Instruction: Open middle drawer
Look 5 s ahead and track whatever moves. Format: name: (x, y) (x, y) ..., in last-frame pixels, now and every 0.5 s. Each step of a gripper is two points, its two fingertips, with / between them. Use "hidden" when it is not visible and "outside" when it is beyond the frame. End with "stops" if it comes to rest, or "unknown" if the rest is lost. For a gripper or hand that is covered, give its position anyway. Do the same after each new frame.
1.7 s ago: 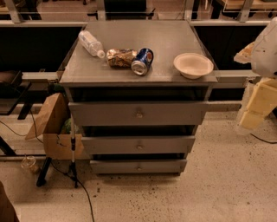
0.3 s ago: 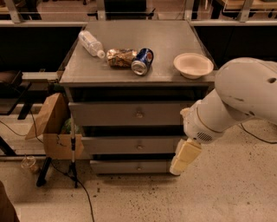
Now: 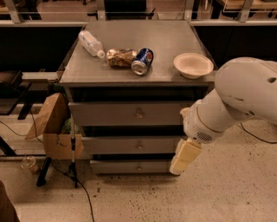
robot gripper: (174, 173)/(181, 112) (171, 165)/(179, 117) (170, 166)/(179, 128) (171, 170)/(180, 138) (170, 172)/(178, 139) (164, 171)/(171, 135) (161, 170)/(168, 134) (161, 167)/(169, 134) (161, 163)/(170, 133) (161, 159)/(171, 132) (161, 159)/(171, 133)

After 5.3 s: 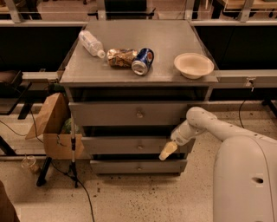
robot gripper: (161, 159)/(172, 133) (162, 160)/(172, 136) (163, 155)/(171, 142) (167, 148)/(171, 141) (168, 146)/(171, 141) (167, 149)/(171, 140) (163, 157)/(171, 137) (165, 165)/(175, 141) (164, 166)/(174, 142) (166, 162)/(173, 145) (169, 154)/(172, 147)

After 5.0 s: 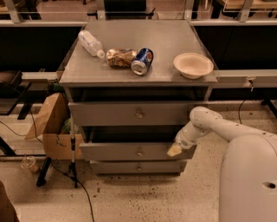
robot gripper: (169, 154)/(172, 147) (171, 149)/(173, 145) (171, 148)/(173, 144) (171, 148)/(172, 144) (169, 150)/(172, 143) (168, 155)/(173, 142) (168, 166)/(176, 141) (174, 176)/(182, 146) (174, 183)/(181, 150) stops

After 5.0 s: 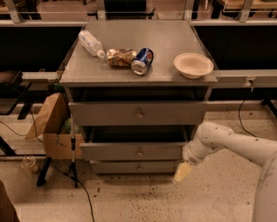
robot gripper: (175, 182)/(183, 150) (173, 177)/(182, 144) (171, 172)/(180, 139) (171, 169)/(179, 138) (171, 169)/(180, 140) (172, 169)/(180, 140) stops

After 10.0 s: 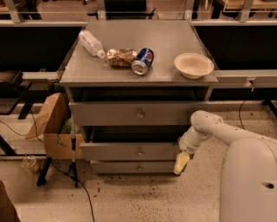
robot gripper: (176, 173)/(179, 140) (176, 172)/(179, 139) (177, 172)/(179, 139) (177, 172)/(179, 139) (177, 172)/(179, 139) (177, 172)/(179, 139) (177, 173)/(180, 139) (180, 170)/(182, 137) (182, 165)/(186, 131) (187, 170)/(193, 134) (193, 174)/(200, 138)

